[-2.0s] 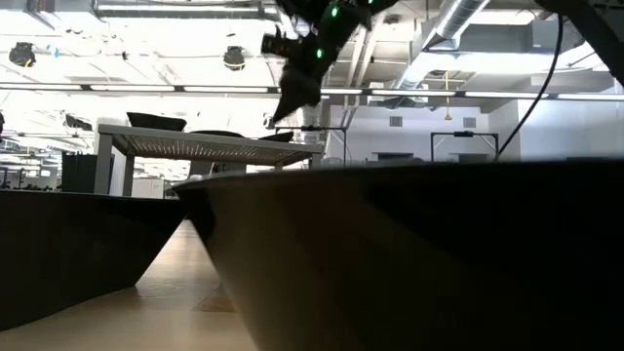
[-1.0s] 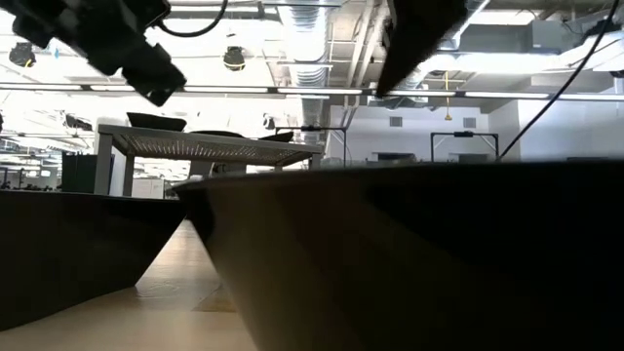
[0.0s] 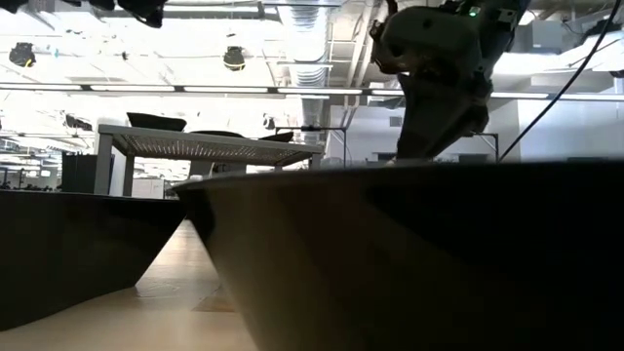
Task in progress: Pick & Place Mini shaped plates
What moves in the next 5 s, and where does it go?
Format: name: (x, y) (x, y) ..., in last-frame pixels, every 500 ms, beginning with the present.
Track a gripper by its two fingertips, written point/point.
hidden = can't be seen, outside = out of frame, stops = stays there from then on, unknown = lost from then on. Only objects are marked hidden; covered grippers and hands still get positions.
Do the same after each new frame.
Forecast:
black teardrop mini dish: hidden hidden hidden hidden hidden hidden hidden hidden (285, 179) (278, 178) (270, 176)
robot's left gripper: outside outside (195, 11)/(184, 3) (195, 10)/(184, 2) (195, 9)/(185, 2) (195, 9)/(185, 1) outside (245, 92)/(227, 90) (287, 151)/(275, 153) (285, 175)/(272, 176) (281, 175)/(278, 175)
robot's right gripper: (396, 170)/(402, 174) (396, 209)/(403, 210) (399, 215)/(407, 217) (409, 247)/(415, 247) (417, 250)/(419, 249) (426, 229)/(426, 229) (404, 203)/(404, 203) (314, 169)/(314, 169) (308, 169)/(308, 169) (302, 164)/(302, 164) (295, 159)/(295, 159)

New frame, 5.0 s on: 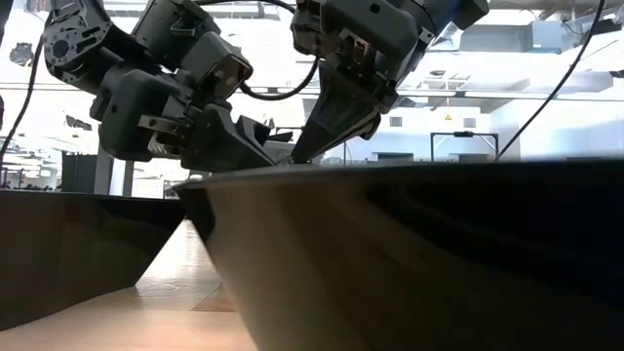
black teardrop mini dish: (270, 176) (234, 160) (198, 146) (210, 67) (216, 108) (217, 131) (215, 137) stops
robot's left gripper: (281, 175)/(278, 175) (255, 204)/(255, 204) (161, 135)/(160, 135) (209, 54)/(209, 54) (229, 114)/(229, 114) (226, 121)/(226, 122) (234, 94)/(234, 97) (188, 64)/(176, 58) (150, 95)/(133, 88) (154, 86)/(137, 80) (185, 97)/(174, 92)
robot's right gripper: (295, 159)/(295, 159) (289, 155)/(291, 159) (299, 166)/(302, 167) (295, 165)/(299, 167) (293, 167)/(297, 168) (293, 166)/(297, 168) (293, 166)/(297, 167) (277, 149)/(282, 152) (282, 150)/(286, 154) (453, 155)/(455, 154) (460, 170)/(465, 166)

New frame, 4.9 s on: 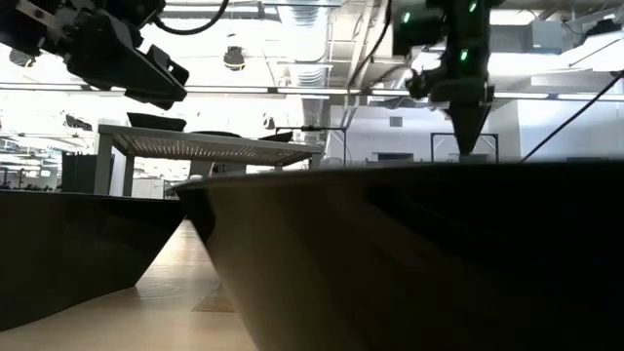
black teardrop mini dish: hidden hidden hidden hidden hidden hidden (253, 64) (229, 94) (225, 129) (220, 136) (218, 137)
robot's left gripper: (182, 95)/(169, 90) (190, 99)/(179, 93) (192, 97)/(182, 92) (193, 95)/(183, 89) (197, 88)/(187, 82) (192, 61)/(180, 53) outside outside stops
robot's right gripper: (463, 157)/(467, 154) (458, 226)/(465, 217) (463, 234)/(465, 227) (466, 228)/(466, 228) (463, 199)/(463, 199) (375, 147)/(375, 147) (251, 50)/(251, 50) (227, 104)/(227, 104) (234, 119)/(236, 115) (236, 97)/(240, 90) (328, 20)/(330, 21)

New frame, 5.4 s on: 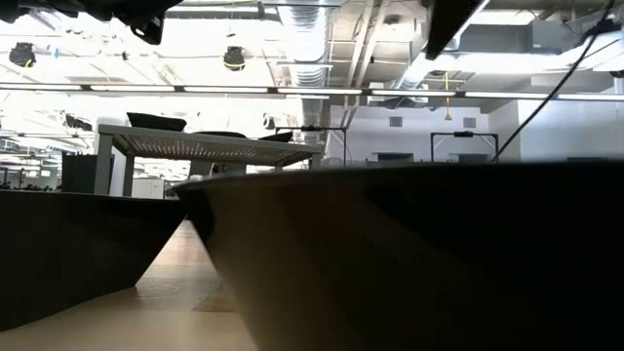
black square mini bowl: hidden hidden hidden hidden hidden hidden hidden hidden (269, 140) (225, 74) (189, 51)
robot's right gripper: (425, 61)/(424, 64) (360, 65)/(359, 76) (298, 109)/(289, 123) (301, 147)/(288, 158) (308, 159)/(294, 168) (332, 192)/(316, 197) (367, 245)/(351, 244) (325, 223)/(324, 223) (275, 132)/(275, 132) (209, 68)/(209, 68) (178, 38)/(178, 38)

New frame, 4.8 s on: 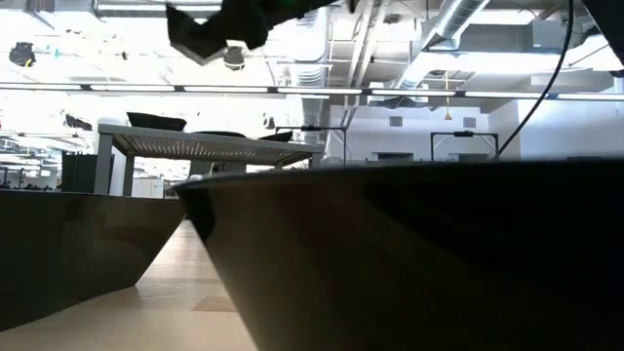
black square mini bowl: (196, 35) (177, 75) (180, 75) (199, 81) (228, 90) (256, 99) (250, 91) (245, 80) (232, 74) (217, 79) (216, 83)
robot's left gripper: outside outside outside outside (188, 11)/(186, 11) (211, 55)/(191, 61) (214, 91)/(189, 97) (213, 63)/(193, 66) (211, 77)/(198, 79) (199, 75)/(199, 75) (197, 96)/(196, 96)
robot's right gripper: (191, 35)/(191, 35) (170, 73)/(170, 73) (174, 76)/(174, 76) (182, 87)/(182, 87) (247, 38)/(247, 38) (276, 64)/(276, 64) (251, 63)/(251, 63) (267, 71)/(267, 72) (244, 55)/(244, 56) (236, 46)/(231, 53) (268, 30)/(263, 38)

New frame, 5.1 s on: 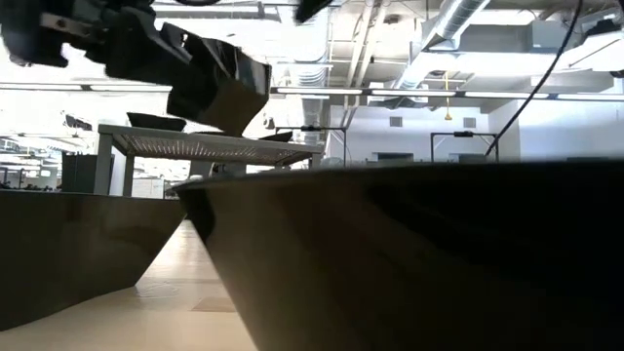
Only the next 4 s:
black square mini bowl: (216, 84) (216, 53) (163, 97) (156, 111) (159, 119) (158, 123) (158, 123) (158, 123) hidden
robot's left gripper: (207, 87)/(206, 86) (227, 42)/(227, 42) (177, 90)/(177, 90) (166, 112)/(166, 112) (172, 103)/(173, 104) (174, 57)/(169, 53) (159, 21)/(146, 12) (126, 86)/(99, 71) (128, 200)/(101, 193)
robot's right gripper: (300, 13)/(294, 21) (399, 69)/(395, 72) (392, 125)/(393, 127) (390, 123)/(391, 126) (384, 117)/(386, 120) (369, 102)/(373, 108) (352, 145)/(356, 150) (331, 159)/(336, 163) (330, 154)/(335, 158)

